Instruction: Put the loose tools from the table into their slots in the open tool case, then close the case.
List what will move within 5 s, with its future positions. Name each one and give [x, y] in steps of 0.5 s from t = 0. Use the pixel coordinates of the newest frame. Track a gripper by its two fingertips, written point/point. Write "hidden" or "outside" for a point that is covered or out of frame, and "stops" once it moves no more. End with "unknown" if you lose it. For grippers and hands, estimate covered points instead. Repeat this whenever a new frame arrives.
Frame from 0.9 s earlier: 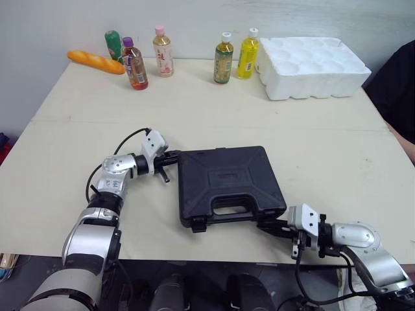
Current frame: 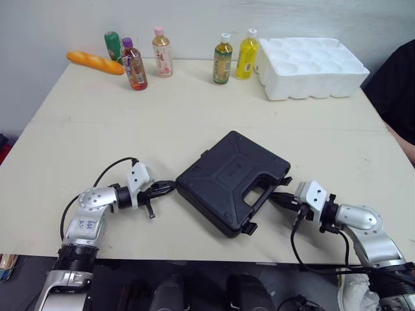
left gripper: [176, 183]/[176, 185] [193, 158]/[191, 161] [276, 168]/[274, 171] [278, 169]/[277, 172] [280, 170]/[279, 173] [275, 170]/[274, 173] [271, 169]/[270, 172] [269, 165]/[268, 169] [264, 170]/[263, 173] [252, 187]/[251, 191] [240, 205]/[239, 209]
right gripper: [268, 197]/[270, 194] [283, 200]/[285, 197] [283, 199]/[284, 196] [284, 193]/[286, 190] [286, 187]/[287, 184] [280, 185]/[282, 182] [276, 182]/[277, 179] [278, 185]/[279, 183] [278, 200]/[280, 197] [266, 215]/[267, 213] [253, 231]/[255, 228]

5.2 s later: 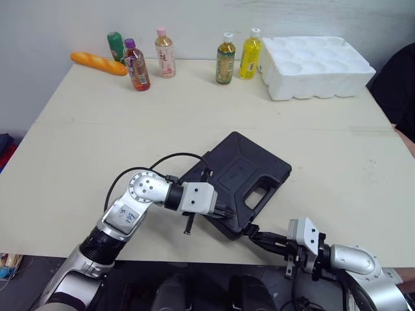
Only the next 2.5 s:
left gripper: [235, 212]/[234, 216] [235, 211]/[234, 214] [235, 210]/[234, 213] [235, 209]/[233, 212] [191, 173]/[191, 183] [108, 162]/[123, 183]
right gripper: [248, 237]/[250, 234] [247, 234]/[249, 230] [246, 230]/[248, 227] [246, 227]/[247, 224] [299, 208]/[300, 204] [350, 176]/[367, 150]

